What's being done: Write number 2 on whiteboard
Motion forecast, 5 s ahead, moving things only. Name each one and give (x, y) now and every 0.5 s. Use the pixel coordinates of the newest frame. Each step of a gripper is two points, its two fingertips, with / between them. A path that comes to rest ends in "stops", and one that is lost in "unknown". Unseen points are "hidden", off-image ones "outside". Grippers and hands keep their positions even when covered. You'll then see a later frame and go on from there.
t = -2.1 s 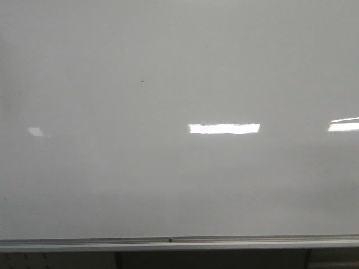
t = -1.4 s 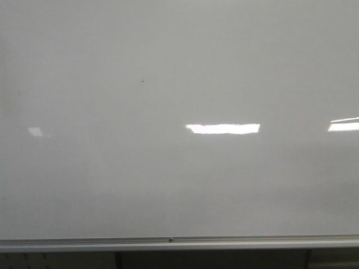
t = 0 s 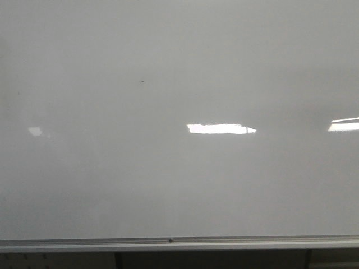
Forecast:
taped black whiteboard marker: hidden hidden hidden hidden hidden hidden (78, 122) (95, 133) stops
left gripper: outside outside outside outside outside outside (70, 153)/(75, 145) (82, 169)/(91, 159) stops
right gripper: outside outside outside outside outside outside outside outside (244, 26)/(258, 41) (130, 69)/(159, 110) (110, 93)/(131, 116)

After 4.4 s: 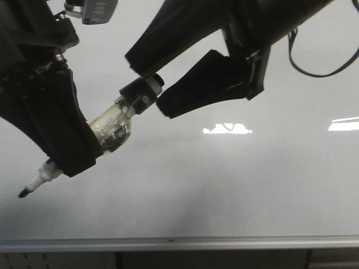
taped black whiteboard marker: (95, 133) (94, 135) (92, 141) (139, 127) (236, 75) (263, 25) hidden (277, 4) stops
left gripper: (82, 169)/(91, 159) (81, 169)/(90, 159) (87, 171)/(98, 158) (93, 172)/(105, 157) (92, 170)/(103, 156) (90, 164)/(100, 152) (89, 161)/(98, 150) stops
right gripper: (134, 66)/(163, 109) (113, 89)/(135, 115) (109, 98)/(129, 119) (153, 88)/(171, 104) (233, 65)/(247, 73) outside outside outside outside outside outside

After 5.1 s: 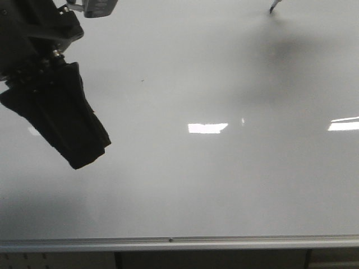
taped black whiteboard marker: (275, 4) (299, 2) (311, 7) (298, 12) (291, 15) (313, 12) (336, 8) (354, 3) (345, 10) (305, 62) (213, 66)
left gripper: (90, 160)/(99, 150) (90, 160)/(99, 149) (90, 160)/(99, 149) (90, 160)/(99, 149) (90, 160)/(99, 149) (90, 160)/(99, 149) (90, 160)/(99, 149) (90, 160)/(99, 149) (96, 156)/(103, 147) (148, 125)/(134, 132) (197, 74)/(174, 100)
right gripper: outside outside outside outside outside outside outside outside outside (303, 29)/(317, 38) (221, 14)/(239, 27)

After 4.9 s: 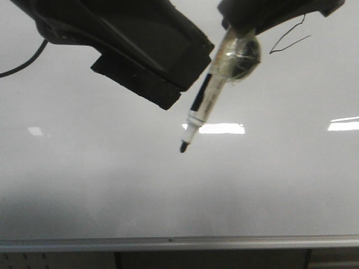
taped black whiteboard marker: (222, 70) (172, 48) (164, 56) (145, 71) hidden hidden hidden hidden hidden hidden hidden
left gripper: (199, 73)/(173, 101) (190, 77)/(178, 98) (180, 88)/(172, 105) (144, 113)/(140, 118) outside outside outside outside outside outside outside
right gripper: (228, 17)/(246, 31) (189, 1)/(209, 9) (188, 0)/(206, 8) outside (348, 25)/(356, 52) outside outside outside outside outside outside

